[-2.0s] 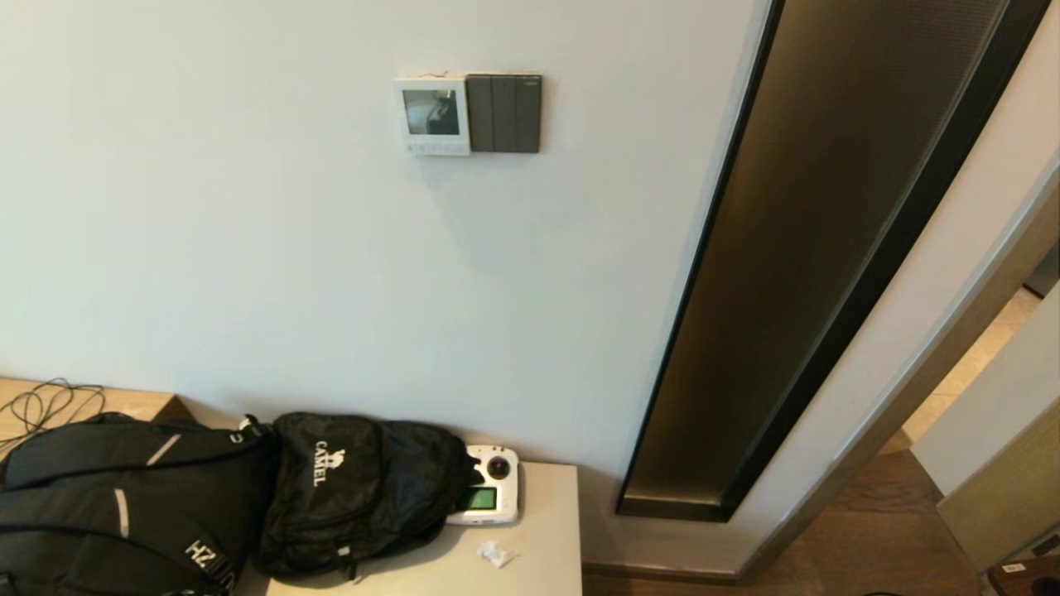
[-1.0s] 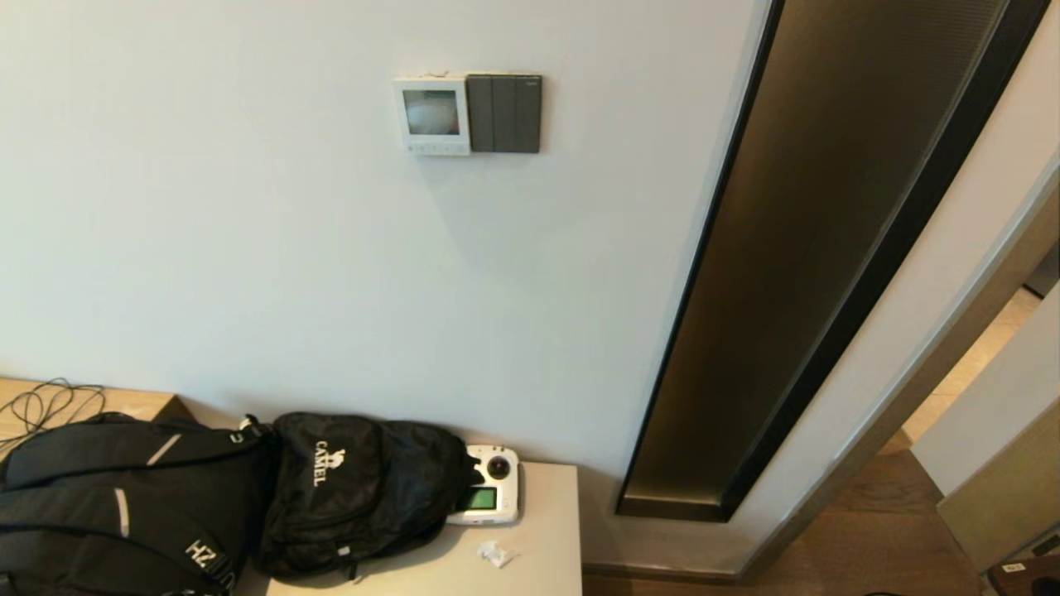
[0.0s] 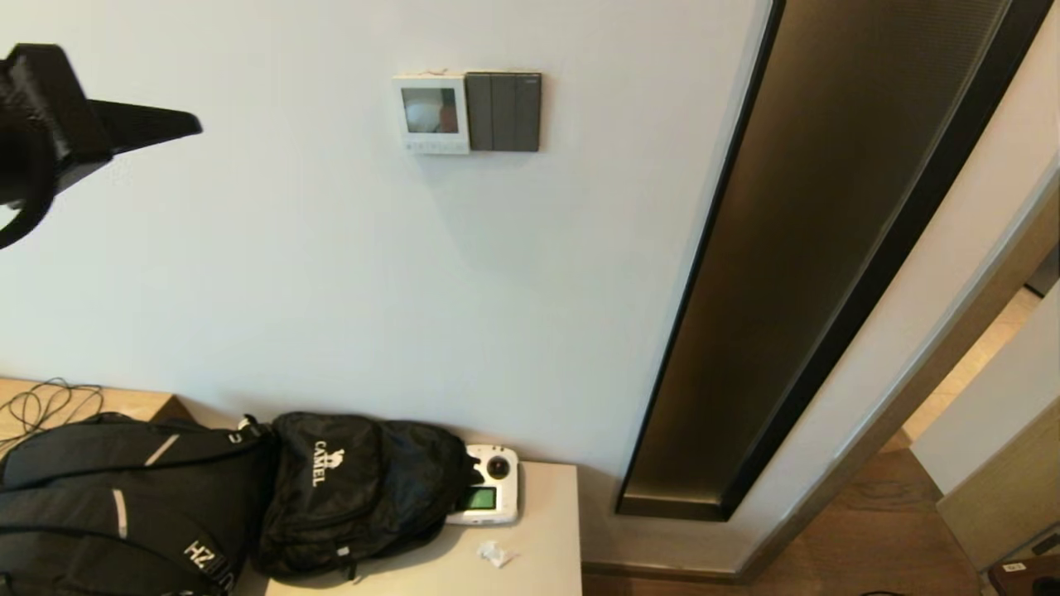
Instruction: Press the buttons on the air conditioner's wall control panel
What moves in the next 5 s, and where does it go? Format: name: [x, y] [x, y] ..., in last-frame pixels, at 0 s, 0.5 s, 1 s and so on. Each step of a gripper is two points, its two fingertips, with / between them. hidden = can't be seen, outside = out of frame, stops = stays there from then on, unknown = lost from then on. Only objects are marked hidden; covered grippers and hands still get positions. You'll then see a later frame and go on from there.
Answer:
robot's left gripper: [188, 108]/[190, 108] [328, 130]/[330, 129] [405, 161]/[407, 160] [444, 159]/[446, 158] [466, 155]/[467, 155] [463, 155]/[465, 155] [455, 149]/[457, 148] stops

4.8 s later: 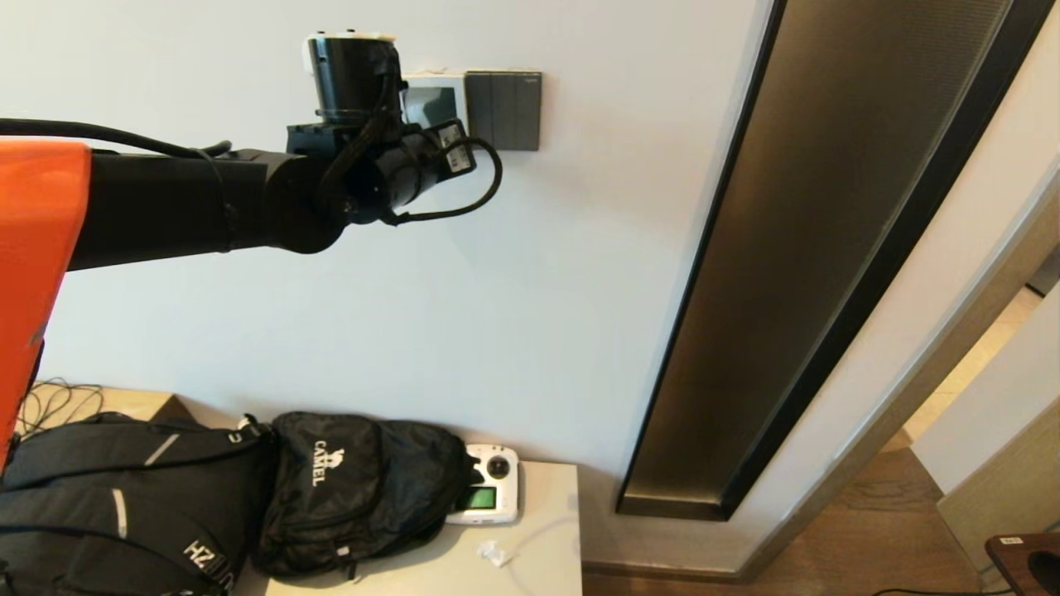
robot's left gripper: [447, 140]/[448, 139] [464, 143]/[466, 143] [473, 145]/[474, 144] [459, 145]/[461, 144] [453, 143]/[454, 142] [453, 146]/[454, 145] [443, 146]/[444, 146] [443, 133]/[445, 133] [445, 127]/[446, 126] [452, 127]/[454, 127] [481, 145]/[483, 145]

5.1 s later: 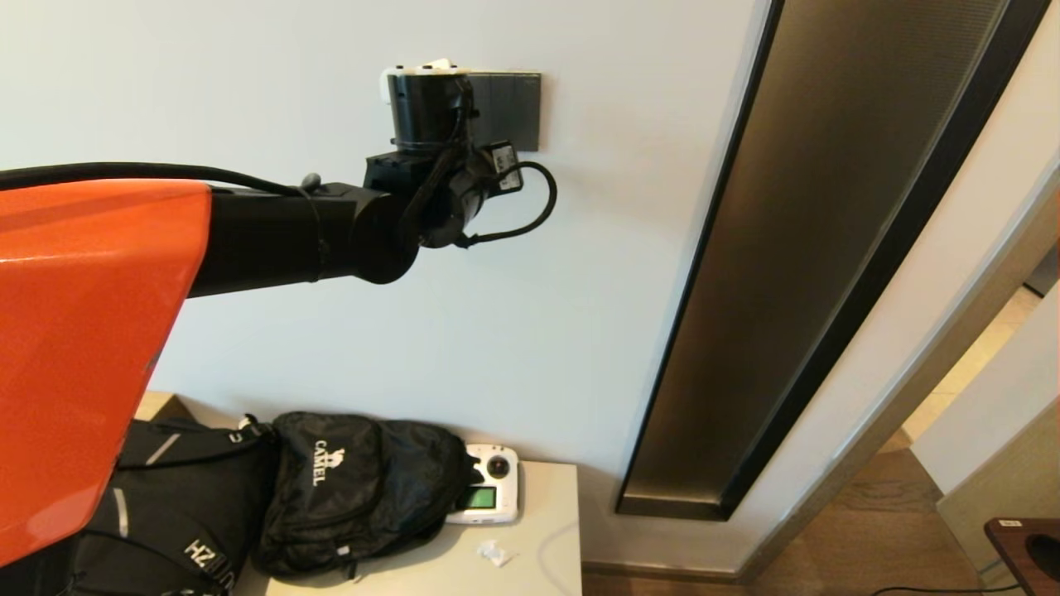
robot's left gripper: [482, 147]/[484, 146] [463, 145]/[465, 145] [461, 143]/[462, 143] [461, 145]/[462, 144] [451, 144]/[453, 144] [442, 135]/[443, 135] [448, 117]/[450, 116] [469, 156]/[471, 156] [498, 178]/[499, 178] [500, 193]/[502, 192] [494, 193]/[496, 193]

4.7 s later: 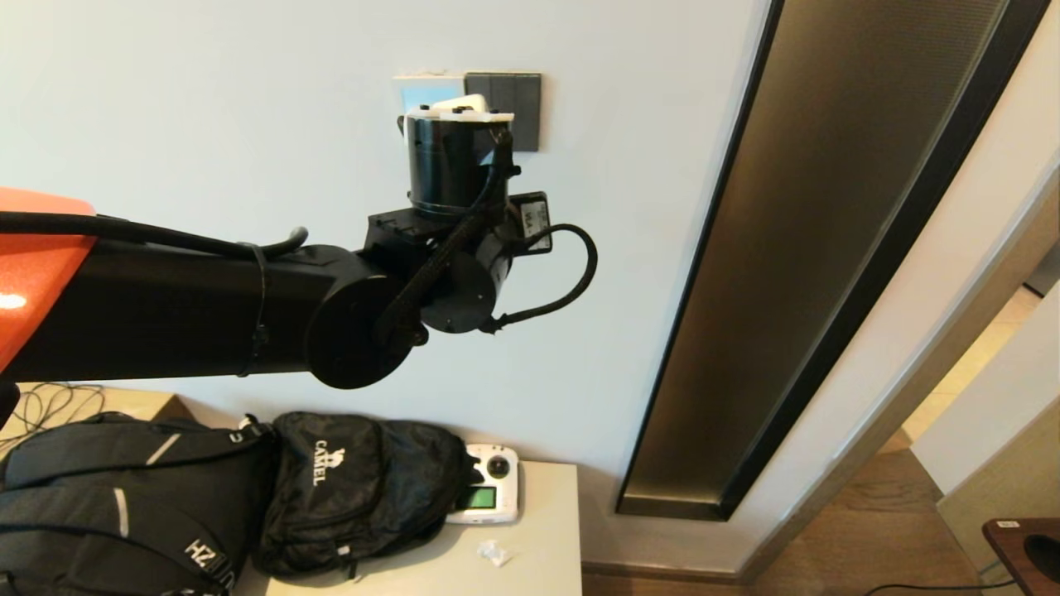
robot's left gripper: [500, 193]/[502, 193] [494, 195]/[496, 195] [490, 178]/[492, 178] [508, 141]/[510, 141] [493, 146]/[495, 146] [487, 150]/[488, 150] [474, 146]/[476, 146] [472, 142]/[474, 142] [471, 148]/[472, 148] [464, 145]/[465, 145] [474, 159]/[476, 159]

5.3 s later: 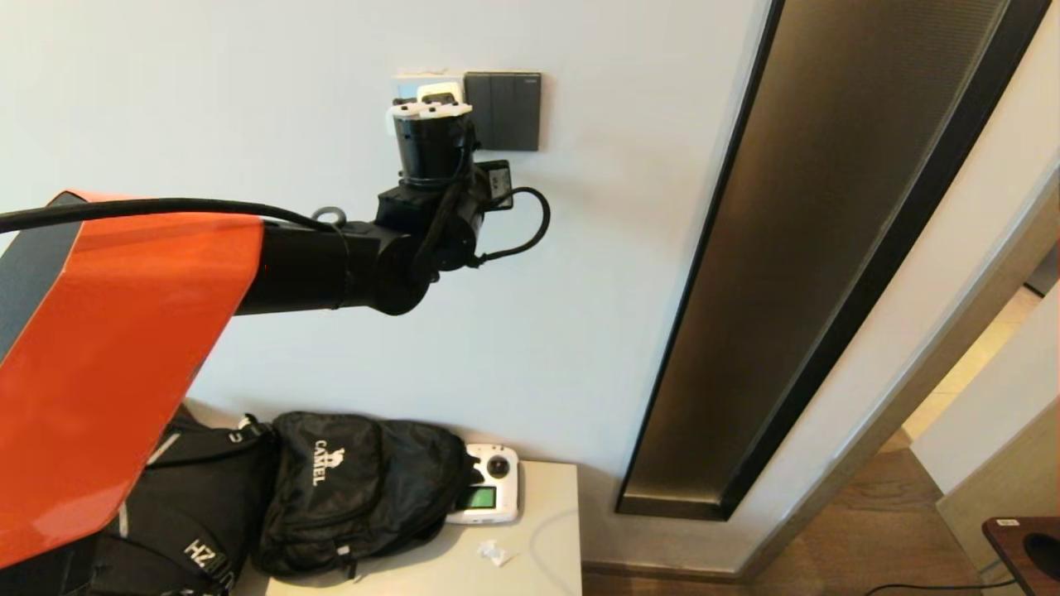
robot's left gripper: [467, 156]/[469, 156] [444, 144]/[445, 144] [443, 141]/[444, 141] [445, 141]/[447, 141] [447, 146]/[448, 146] [446, 149]/[448, 149] [425, 163]/[427, 162] [293, 136]/[296, 136] outside outside outside

